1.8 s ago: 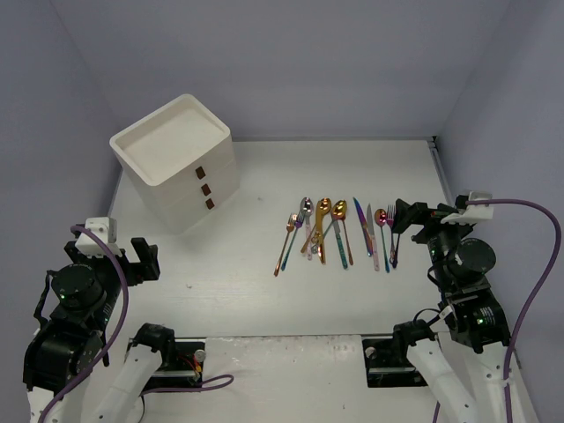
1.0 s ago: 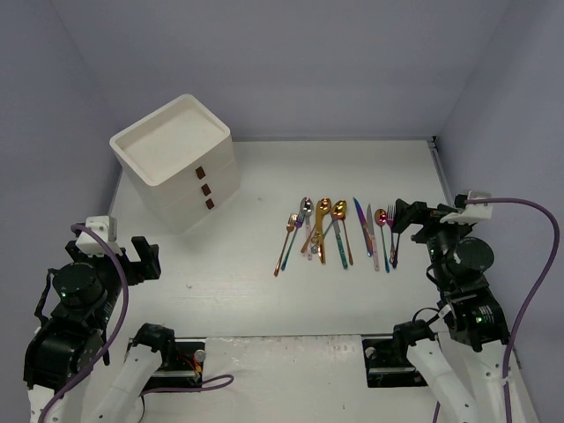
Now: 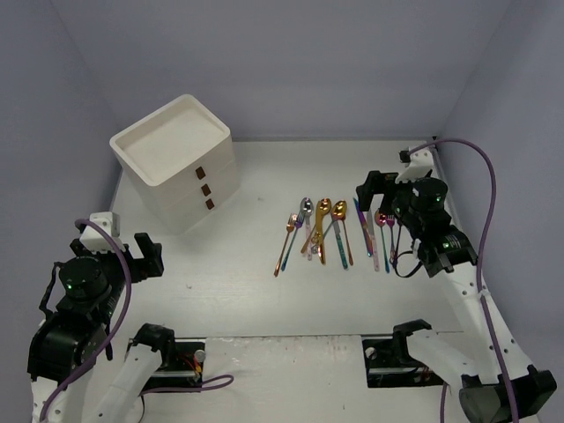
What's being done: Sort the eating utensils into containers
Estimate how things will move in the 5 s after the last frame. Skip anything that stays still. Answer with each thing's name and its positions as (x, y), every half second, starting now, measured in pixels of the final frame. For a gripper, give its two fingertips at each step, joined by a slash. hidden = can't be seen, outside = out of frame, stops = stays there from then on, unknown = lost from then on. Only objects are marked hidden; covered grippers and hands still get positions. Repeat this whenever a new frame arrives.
white top drawer with brown tab: (182, 159) (182, 159) (182, 159) (182, 159) (182, 159) (182, 159) (182, 159) (182, 159) (191, 166) (201, 175) (201, 175)
left gripper: (139, 234)/(159, 244) (138, 225)/(159, 239) (135, 211)/(156, 228) (128, 190)/(149, 213) (122, 191)/(143, 214) (123, 190)/(144, 214) (125, 191)/(145, 215) (128, 193)/(147, 216) (129, 193)/(148, 217) (127, 194)/(147, 217) (132, 196)/(151, 220)
right gripper: (362, 210)/(359, 189) (315, 213)/(308, 193) (277, 220)/(269, 200) (244, 215)/(235, 195) (218, 208)/(210, 189) (208, 203)/(197, 181) (205, 193)/(198, 177) (205, 185)/(202, 178) (217, 186)/(215, 182) (236, 202)/(231, 194) (246, 221)/(237, 202)

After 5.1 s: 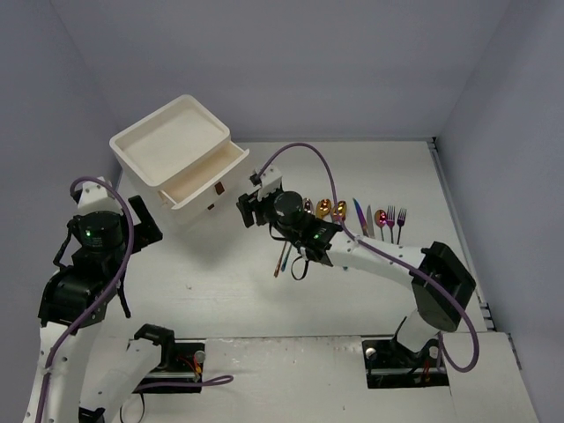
copper fork: (285, 242) (285, 242) (285, 242) (285, 242) (285, 242) (283, 242) (278, 233) hidden hidden hidden hidden
left gripper: (134, 197)/(152, 220) (171, 175)/(189, 203) (282, 193)/(276, 219) (287, 217)/(292, 229) (285, 231)/(296, 234) (286, 232)/(291, 234) (283, 224)/(286, 226) (256, 176)/(260, 178) (228, 164)/(232, 166) (221, 164)/(225, 165) (225, 157)/(245, 150)
right gripper: (248, 226)/(239, 204) (302, 217)/(299, 192) (359, 226)/(361, 200) (367, 239)/(369, 213) (369, 246)/(371, 221) (370, 247)/(372, 222) (371, 249)/(372, 224) stops

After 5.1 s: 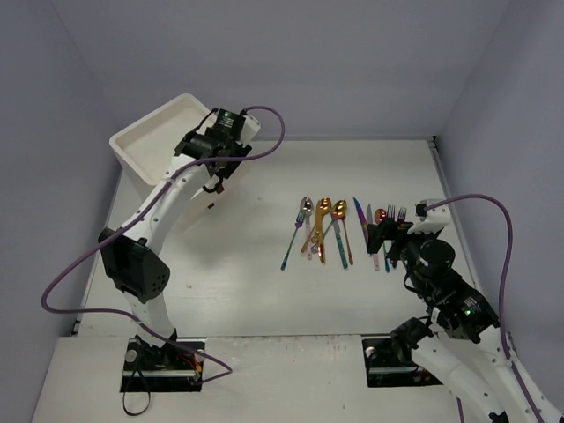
iridescent fork with teal handle: (293, 240) (293, 240) (293, 240) (292, 240) (291, 239) (273, 215) hidden hidden hidden hidden (212, 175)
left gripper: (226, 156)/(249, 147) (293, 183)/(313, 171) (295, 225)/(309, 231) (292, 230)/(302, 234) (293, 232)/(298, 234) (278, 207)/(282, 209) (232, 155)/(236, 157) (222, 160)/(225, 162) (222, 159)/(239, 153) (204, 142)/(227, 138) (201, 198)/(219, 186)
right gripper: (370, 252)/(369, 226) (368, 253)/(367, 226) (369, 253)/(367, 226) (371, 257)/(368, 228) (372, 257)/(368, 229) (372, 258)/(368, 230) (372, 258)/(368, 230) (372, 258)/(368, 229) (366, 252)/(364, 226) (364, 236)/(378, 238) (389, 223)/(404, 231)

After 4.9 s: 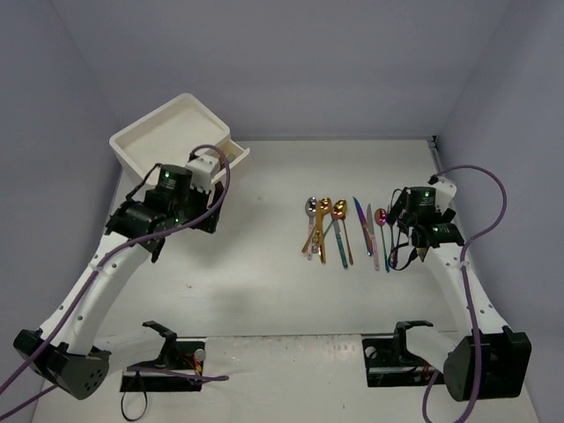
dark purple fork: (399, 234) (399, 234) (399, 234) (399, 234) (400, 236) (370, 187) (302, 202) (290, 204) (289, 202) (285, 198) (207, 149)
left gripper: (201, 196)/(219, 183) (200, 207)/(217, 198) (199, 215)/(215, 208) (200, 215)/(216, 208) (201, 216)/(217, 209) (231, 207)/(243, 234) (279, 199)/(296, 230) (286, 202)/(302, 228) (285, 203)/(296, 223) (279, 211)/(282, 216) (203, 165)/(206, 167)
right gripper: (389, 222)/(404, 231) (392, 225)/(407, 233) (394, 228)/(408, 234) (395, 230)/(406, 234) (400, 231)/(404, 233) (368, 186)/(371, 188) (300, 197)/(303, 201) (287, 200)/(291, 204) (287, 196)/(291, 199) (289, 195)/(311, 219) (321, 201)/(343, 231)

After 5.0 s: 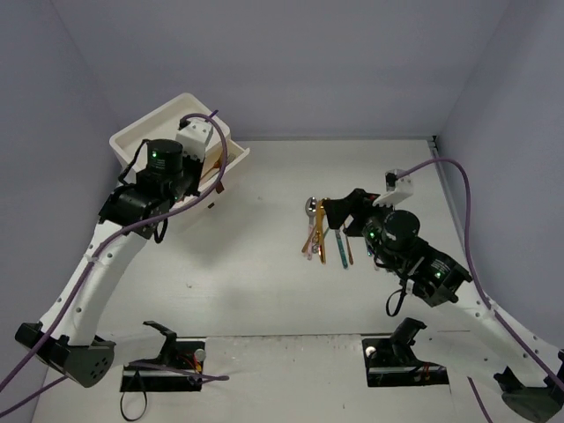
dark purple fork: (201, 145) (198, 177) stops
magenta fork with ornate handle: hidden hidden hidden (392, 234) (392, 234) (393, 234) (392, 230) (349, 204) (323, 192) (310, 192) (263, 172)
left gripper: (197, 161)/(201, 164) (199, 174)/(202, 176) (196, 171)/(212, 170) (187, 152)/(209, 148) (181, 209)/(199, 205) (191, 222)/(205, 234) (198, 220)/(216, 240) (246, 200)/(267, 226) (273, 196)/(292, 219) (284, 205)/(293, 217) (259, 198)/(263, 202)
right gripper: (323, 202)/(345, 232) (334, 220)/(353, 246) (346, 229)/(363, 242) (373, 222)/(388, 230) (385, 226)/(399, 233) (390, 229)/(398, 232) (390, 226)/(394, 228) (346, 199)/(350, 202) (323, 189)/(331, 197) (318, 193)/(333, 211) (316, 197)/(338, 224)

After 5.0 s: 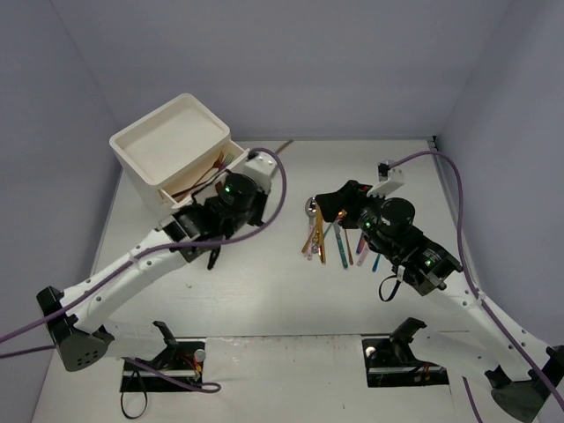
white top drawer with brown tab: (201, 175) (201, 175) (201, 175) (201, 175) (201, 175) (201, 175) (200, 175) (198, 172) (190, 167) stops
magenta fork with ornate handle: (263, 172) (214, 153) (210, 173) (209, 175) hidden hidden hidden hidden (199, 165) (199, 165) hidden
left gripper: (259, 198)/(263, 202) (211, 163)/(214, 166) (204, 170)/(210, 172) (199, 161)/(214, 159) (210, 169)/(234, 166) (213, 171)/(234, 168) (215, 171)/(235, 169) (216, 170)/(235, 168) (205, 159)/(225, 159) stops
right gripper: (316, 197)/(338, 224) (330, 210)/(351, 237) (329, 220)/(350, 244) (328, 221)/(349, 245) (325, 222)/(347, 246) (323, 224)/(346, 246) (321, 226)/(344, 247) (318, 228)/(341, 248) (313, 232)/(336, 250) stops

